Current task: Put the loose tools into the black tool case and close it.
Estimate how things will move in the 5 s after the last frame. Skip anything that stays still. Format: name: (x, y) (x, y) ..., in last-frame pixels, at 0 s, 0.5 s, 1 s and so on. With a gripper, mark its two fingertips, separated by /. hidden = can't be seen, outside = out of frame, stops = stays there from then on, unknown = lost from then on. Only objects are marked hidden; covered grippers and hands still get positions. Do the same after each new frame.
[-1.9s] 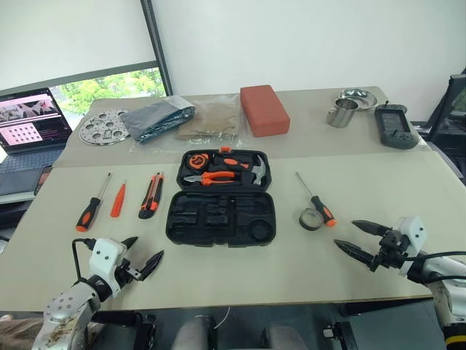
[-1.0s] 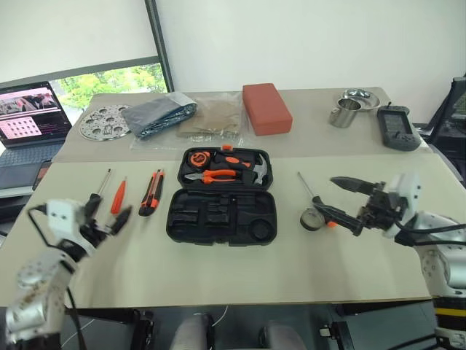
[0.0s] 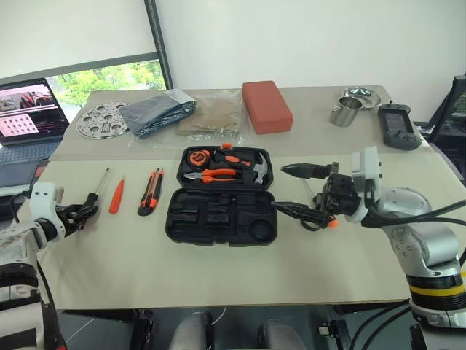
black and orange screwdriver: (90, 202) (119, 149) (200, 189) (207, 195) (208, 194) (211, 192) (208, 192) stops
left gripper: (90, 207)/(98, 207) (119, 152)/(126, 157) (194, 186)/(191, 194) (195, 191)/(193, 199) (198, 190)/(195, 198) (204, 185)/(202, 192) (218, 168)/(216, 174) (216, 172)/(213, 180) (206, 168)/(207, 179) (197, 163)/(200, 178) (186, 174)/(192, 208)
right gripper: (280, 168)/(271, 203) (291, 174)/(280, 207) (301, 185)/(290, 215) (311, 186)/(295, 214) (312, 183)/(296, 210) (311, 184)/(295, 212) (310, 185)/(294, 212) (310, 190)/(294, 216) (309, 196)/(294, 222) (309, 202)/(293, 228) (324, 193)/(306, 211)

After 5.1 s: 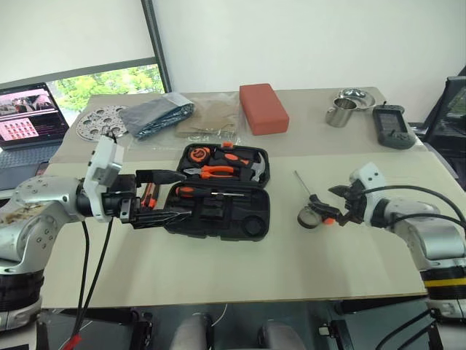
black and orange screwdriver: (206, 192) (207, 192) (204, 192) (200, 192) (197, 193) (193, 193) (190, 194) (187, 196) stops
black and orange screwdriver: (316, 201) (316, 201) (290, 196) (247, 185) (230, 193) (224, 203) (222, 203) (218, 204) stops
orange voltage tester pen: hidden hidden hidden (108, 198) (106, 199) (102, 202) (98, 203) (95, 205) stops
orange and black utility knife: (150, 192) (150, 192) (148, 193) (144, 193) (140, 194) (136, 196) (132, 198) (129, 199) stops
roll of black tape: (309, 217) (309, 217) (308, 217) (304, 215) (301, 215) (297, 214) (294, 214) (291, 214) stops
black tool case: (218, 192) (219, 192) (217, 192) (213, 192) (209, 192) (206, 193) (203, 193) (200, 194) stops
left gripper: (186, 176)/(191, 213) (186, 179)/(191, 215) (165, 184)/(174, 218) (132, 190)/(146, 220) (121, 198)/(134, 230) (118, 205)/(128, 240) (117, 204)/(127, 239) (119, 203)/(129, 239) (121, 199)/(132, 234) (123, 198)/(134, 233) (122, 197)/(134, 231)
right gripper: (328, 190)/(309, 206) (312, 197)/(307, 202) (286, 191)/(282, 196) (243, 181)/(240, 188) (227, 189)/(225, 196) (222, 198)/(219, 205) (219, 198)/(217, 205) (217, 192)/(213, 206) (213, 191)/(207, 209) (210, 200)/(208, 203) (210, 200)/(208, 203)

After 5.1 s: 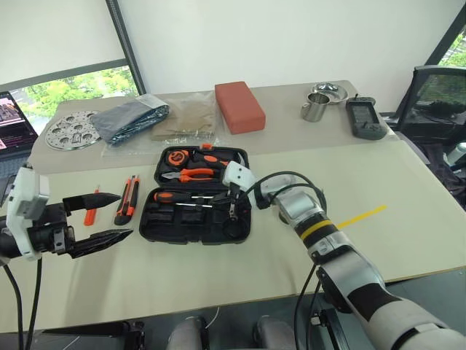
orange voltage tester pen: (93, 207) (97, 202) (100, 201) (111, 199) (148, 196) (179, 197) (185, 207) stops
orange and black utility knife: (127, 201) (131, 198) (135, 197) stops
left gripper: (122, 197)/(134, 230) (86, 193)/(112, 204) (85, 215)/(103, 207) (106, 206)/(115, 202) (142, 196)/(145, 201) (173, 192)/(171, 202) (179, 203)/(177, 213) (177, 202)/(175, 211) (180, 191)/(177, 206) (183, 176)/(181, 198) (185, 192)/(181, 205)
right gripper: (210, 200)/(208, 203) (217, 174)/(212, 192) (225, 160)/(219, 188) (229, 160)/(221, 188) (241, 166)/(233, 194) (252, 171)/(243, 198) (254, 172)/(245, 199) (258, 174)/(250, 201) (259, 175)/(250, 202) stops

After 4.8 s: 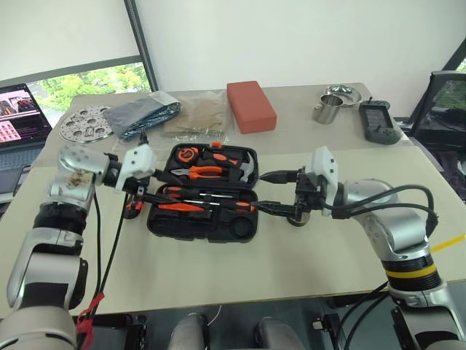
orange and black utility knife: (136, 195) (137, 195) (137, 195) (137, 195) (138, 195) (138, 195) (139, 195) (140, 194) (150, 192) (168, 190) (189, 204)
left gripper: (183, 182)/(180, 202) (186, 206)/(182, 211) (185, 204)/(180, 209) (183, 203)/(178, 206) (183, 207)/(178, 211) (184, 210)/(180, 214) (160, 202)/(168, 202) (136, 194)/(155, 191) (146, 192)/(155, 197) (165, 185)/(168, 197) (183, 198)/(181, 214)

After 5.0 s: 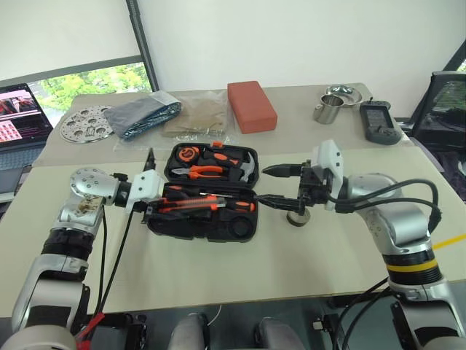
orange and black utility knife: (189, 204) (189, 213) (188, 221) (191, 225) stops
roll of black tape: (298, 216) (299, 216) (299, 216) (298, 216) (298, 216) (299, 216) (298, 216) (297, 216) (297, 215) (294, 216) (264, 218)
left gripper: (183, 198)/(181, 214) (183, 206)/(180, 221) (183, 214)/(179, 229) (189, 205)/(180, 232) (197, 201)/(190, 220) (202, 215)/(197, 221) (203, 220)/(198, 225) (204, 213)/(199, 222) (200, 184)/(195, 211) (193, 191)/(183, 226) (183, 197)/(175, 235)
right gripper: (261, 171)/(253, 197) (270, 180)/(264, 206) (279, 189)/(274, 216) (278, 188)/(273, 215) (278, 187)/(272, 215) (277, 188)/(272, 216) (278, 188)/(272, 215) (281, 192)/(275, 219) (292, 211)/(286, 237) (291, 217)/(287, 238) (262, 220)/(258, 235)

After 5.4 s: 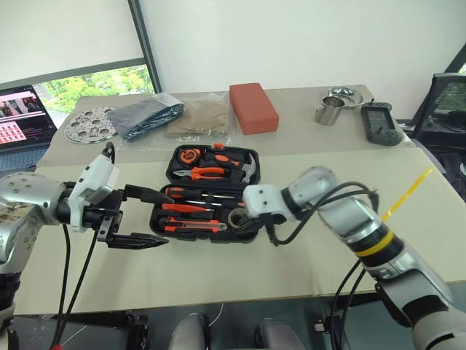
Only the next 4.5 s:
black and orange screwdriver: (195, 194) (194, 195) (192, 195) (189, 197) (187, 197) (187, 200) (187, 205) (188, 205) (188, 204) (188, 200)
orange voltage tester pen: (186, 208) (185, 209) (183, 210) (180, 211) (177, 212) (178, 216) (181, 221) (181, 221) (181, 220) (181, 215)
orange and black utility knife: (193, 226) (191, 227) (189, 228) (187, 230) (185, 230) (187, 233) (191, 238) (191, 238) (191, 236) (192, 231)
roll of black tape: (240, 219) (239, 227) (240, 230) (238, 231) (236, 232) (239, 231) (245, 230) (245, 229) (245, 228) (245, 223)
left gripper: (175, 201)/(169, 241) (174, 202)/(169, 242) (172, 196)/(168, 236) (167, 177)/(164, 194) (166, 167)/(163, 172) (167, 168)/(164, 173) (164, 165)/(161, 170) (160, 172)/(157, 178) (157, 173)/(155, 179) (155, 166)/(152, 171)
right gripper: (239, 222)/(235, 232) (235, 221)/(236, 242) (231, 214)/(238, 247) (244, 183)/(248, 198) (248, 169)/(249, 173) (243, 173)/(244, 177) (245, 171)/(246, 175) (245, 171)/(246, 175) (246, 170)/(247, 175) (247, 164)/(248, 168)

